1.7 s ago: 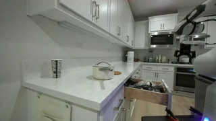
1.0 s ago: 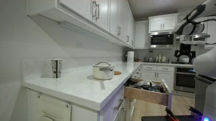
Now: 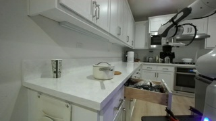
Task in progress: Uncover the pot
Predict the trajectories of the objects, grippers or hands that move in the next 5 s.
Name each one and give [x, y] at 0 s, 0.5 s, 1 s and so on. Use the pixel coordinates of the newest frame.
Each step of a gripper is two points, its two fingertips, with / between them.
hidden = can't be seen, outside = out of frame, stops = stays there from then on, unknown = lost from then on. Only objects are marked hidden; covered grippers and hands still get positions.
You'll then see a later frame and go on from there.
gripper: [171, 63]/[164, 63] [158, 62]/[154, 63] [149, 61]/[148, 62] [145, 60]/[146, 61] [143, 61]/[144, 62] [133, 61]/[136, 63] [125, 61]/[128, 63] [118, 61]/[122, 63] [112, 61]/[116, 62] [108, 62]/[112, 63] [106, 62]/[110, 64]

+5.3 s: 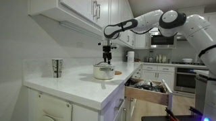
white pot lid with metal handle: [104, 65] [104, 65] [104, 65] [104, 65] [104, 65] [103, 65] [103, 63] [103, 59] [106, 56] [110, 56] [113, 57]
gripper: [105, 63]/[109, 64] [104, 63]/[107, 64] [103, 63]/[106, 65] [103, 64]/[105, 65] [103, 65]/[104, 65] [103, 65]/[104, 65] [103, 63]/[103, 63] [102, 58]/[103, 58] [105, 55]/[106, 56] [109, 55]/[109, 56] [113, 57]/[113, 57]

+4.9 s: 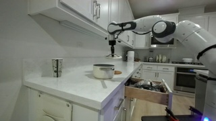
white pot lid with metal handle: [113, 56] [115, 59] [114, 64] [114, 66] [114, 68] [114, 68] [115, 69] [114, 70] [114, 70] stops
gripper: [113, 56]/[113, 57] [115, 58]/[115, 59] [114, 63]/[114, 64] [114, 66]/[114, 66] [114, 67]/[114, 67] [115, 68]/[115, 68] [115, 68]/[115, 68] [114, 69]/[114, 69] stops

